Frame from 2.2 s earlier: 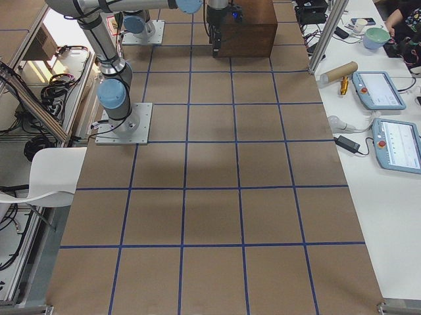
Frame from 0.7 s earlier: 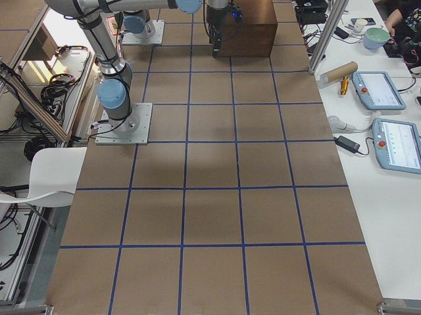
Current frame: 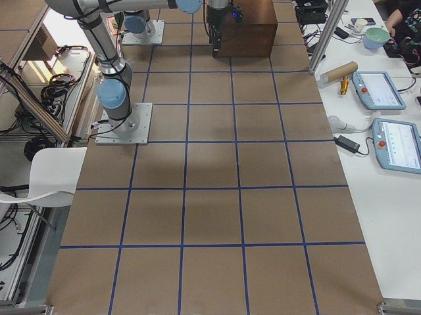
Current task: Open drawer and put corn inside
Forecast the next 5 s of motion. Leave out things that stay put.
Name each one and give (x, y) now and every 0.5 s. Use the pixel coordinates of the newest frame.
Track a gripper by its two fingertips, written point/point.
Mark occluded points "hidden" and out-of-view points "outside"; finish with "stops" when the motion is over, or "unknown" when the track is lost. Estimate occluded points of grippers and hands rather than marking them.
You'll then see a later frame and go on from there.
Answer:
robot's left gripper: outside outside outside outside outside outside outside/(237, 1) (238, 2)/(238, 4) (238, 5)/(238, 6) (238, 8)/(238, 10) (238, 10)/(238, 11)

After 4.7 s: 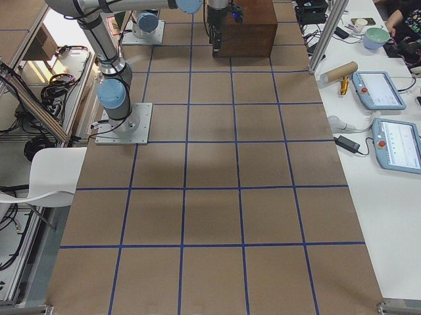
robot's left gripper: (238, 9)/(238, 10) (238, 10)/(238, 12) (238, 10)/(238, 11) (237, 8)/(238, 9) (236, 6)/(236, 8) (234, 4)/(235, 6) (233, 3)/(234, 5) (232, 1)/(233, 3) outside/(232, 1) stops

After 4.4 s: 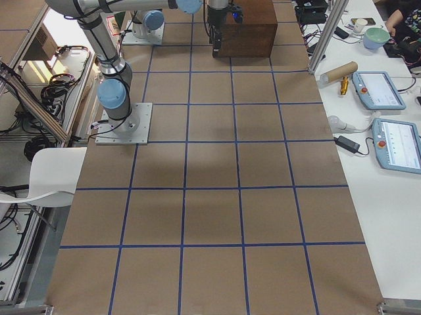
robot's left gripper: outside/(232, 0) outside outside outside outside outside/(225, 3) (225, 2)/(226, 8) (225, 3)/(226, 9) (226, 3)/(226, 9) (226, 6)/(226, 7) (226, 6)/(226, 7)

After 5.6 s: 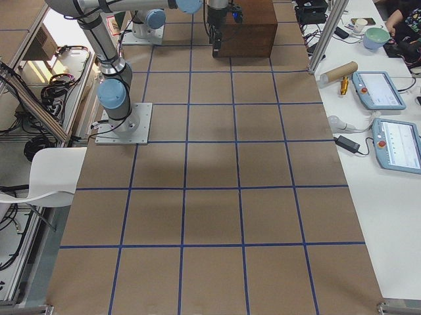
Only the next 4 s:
robot's left gripper: (227, 2)/(227, 2) outside outside outside outside outside outside outside outside

